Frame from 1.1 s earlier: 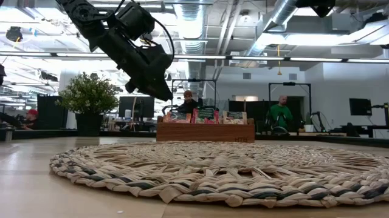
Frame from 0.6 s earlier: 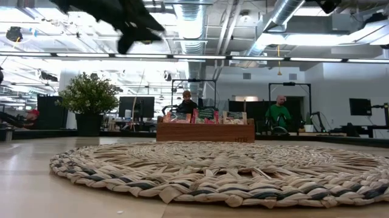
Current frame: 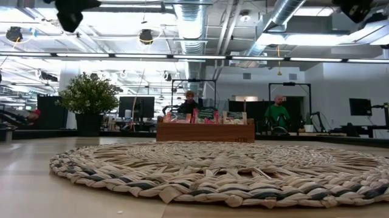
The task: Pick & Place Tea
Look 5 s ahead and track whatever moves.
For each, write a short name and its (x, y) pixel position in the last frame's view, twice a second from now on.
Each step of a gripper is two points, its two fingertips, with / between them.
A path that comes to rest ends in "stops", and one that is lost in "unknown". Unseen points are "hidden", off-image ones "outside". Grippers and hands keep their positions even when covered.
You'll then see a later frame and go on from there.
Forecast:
robot's left gripper: (104, 4)/outside (102, 21)/(97, 10) (99, 32)/(96, 23) (101, 44)/(97, 35) (102, 52)/(99, 45) (103, 58)/(100, 50) (102, 61)/(100, 53) stops
robot's right gripper: outside/(334, 3) outside/(340, 3) (350, 1)/(343, 9) (344, 26)/(338, 33) (341, 32)/(335, 39) (333, 42)/(328, 48) (324, 47)/(320, 53) stops

